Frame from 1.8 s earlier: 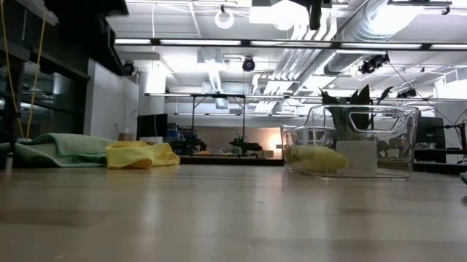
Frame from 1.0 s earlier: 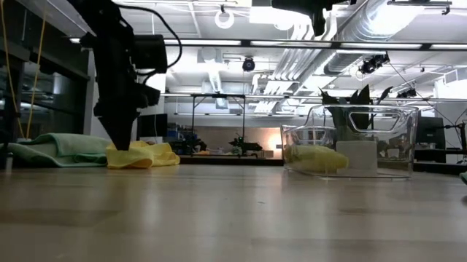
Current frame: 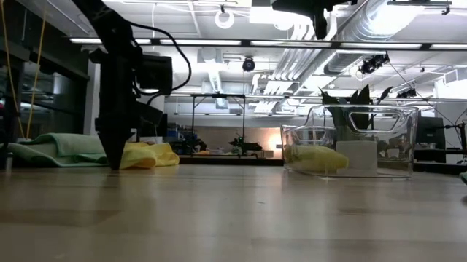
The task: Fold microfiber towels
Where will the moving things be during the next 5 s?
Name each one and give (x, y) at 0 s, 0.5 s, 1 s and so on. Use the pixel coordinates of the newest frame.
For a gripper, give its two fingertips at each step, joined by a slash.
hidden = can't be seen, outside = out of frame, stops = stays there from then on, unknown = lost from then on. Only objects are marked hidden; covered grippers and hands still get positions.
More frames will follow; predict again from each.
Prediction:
yellow microfiber towel: (144, 156) (162, 125) (169, 119) (154, 138) (148, 125) (147, 137) (179, 104) (171, 85) (113, 120) (69, 160) (69, 164)
robot's left gripper: (114, 159)/(114, 160) (148, 54)/(148, 54) outside (137, 38)/(137, 38) outside (142, 14)/(142, 14) outside outside outside outside outside
robot's right gripper: (272, 7)/(272, 7) (272, 7)/(272, 7) (270, 4)/(270, 4) (261, 17)/(261, 17) (260, 24)/(260, 24) (260, 21)/(260, 21) (260, 15)/(260, 15) (260, 13)/(260, 13) (259, 15)/(259, 15) (260, 16)/(260, 17) (261, 22)/(261, 22)

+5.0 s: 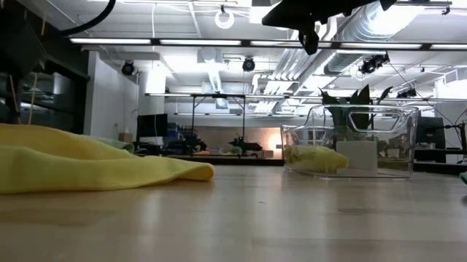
yellow microfiber towel: (69, 164) (69, 164) (69, 164) (69, 164) (69, 164) (69, 160) (69, 152) (65, 161) (58, 175) stops
robot's left gripper: outside (36, 54)/(7, 16) (134, 133)/(129, 124) (127, 145)/(123, 136) (124, 146)/(121, 142) (126, 127)/(126, 127) (103, 71)/(103, 71) outside outside outside outside
robot's right gripper: (261, 22)/(261, 22) (262, 26)/(262, 26) (264, 32)/(264, 32) (265, 34)/(265, 34) (265, 35)/(265, 35) (265, 35)/(265, 35) (265, 36)/(265, 36) (266, 37)/(266, 37) (267, 40)/(267, 40) stops

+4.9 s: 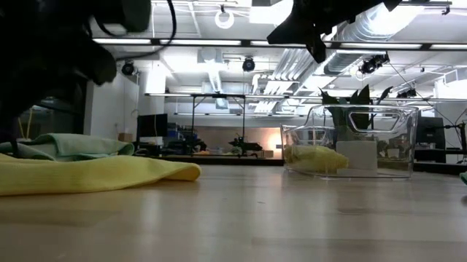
robot's right gripper: (267, 41)/(267, 41) (267, 42)/(267, 42) (268, 43)/(268, 43) (269, 44)/(269, 44) (269, 47)/(269, 47) (271, 50)/(271, 50) (272, 52)/(272, 52) (273, 54)/(273, 54) stops

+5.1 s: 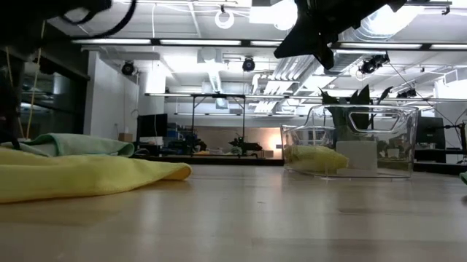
yellow microfiber towel: (55, 175) (88, 146) (198, 137) (171, 140) (144, 143) (117, 146) (117, 146) (117, 146) (117, 134) (138, 111) (166, 104)
clear plastic bin: (350, 142) (350, 142) (350, 142) (350, 142) (350, 142) (350, 142) (350, 142) (350, 142) (351, 142) (357, 142) (360, 142)
robot's left gripper: outside (142, 25)/(142, 25) (224, 46)/(224, 46) (178, 42)/(178, 42) (65, 46)/(65, 46) (88, 63)/(88, 63) (87, 63)/(87, 63) (89, 61)/(89, 61) (54, 33)/(54, 33) outside (148, 8)/(148, 8)
robot's right gripper: (274, 56)/(274, 56) (276, 57)/(276, 57) (277, 54)/(277, 54) (268, 55)/(270, 70) (257, 47)/(256, 64) (255, 141)/(246, 139) (255, 168)/(250, 165) (257, 186)/(253, 184) (299, 169)/(299, 169) (249, 26)/(249, 26) (244, 31)/(244, 31)

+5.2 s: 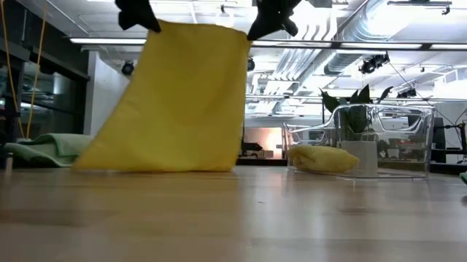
yellow microfiber towel: (179, 106) (196, 87) (193, 113) (178, 135) (145, 138) (131, 156) (121, 179) (113, 197) stops
robot's left gripper: (159, 25)/(159, 25) (163, 13)/(163, 13) (143, 46)/(143, 46) (98, 106)/(98, 106) outside outside outside outside outside outside outside
robot's right gripper: (249, 40)/(249, 40) (255, 23)/(255, 23) (256, 49)/(256, 49) (264, 85)/(264, 85) (294, 85)/(295, 86) (281, 64)/(281, 64) (258, 45)/(259, 51) outside/(231, 60) (120, 162)/(145, 173) (157, 246)/(177, 218) (195, 255)/(197, 235)

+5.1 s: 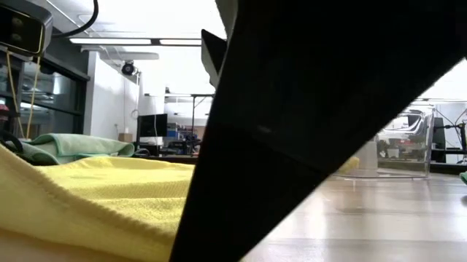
yellow microfiber towel: (113, 199) (118, 179) (124, 158) (128, 143) (129, 150) (128, 152) (132, 156) stops
robot's left gripper: outside outside outside (17, 53)/(17, 53) (48, 82)/(48, 82) (58, 102)/(58, 102) (82, 111)/(82, 111) (84, 114)/(84, 114) stops
robot's right gripper: (198, 250)/(198, 237) (299, 135)/(299, 135) (256, 31)/(256, 31) (228, 79)/(228, 79) (229, 91)/(229, 91) (232, 110)/(232, 110) (238, 119)/(238, 119) (244, 121)/(244, 121) (243, 120)/(243, 120) (240, 121)/(240, 121) (238, 120)/(238, 120)

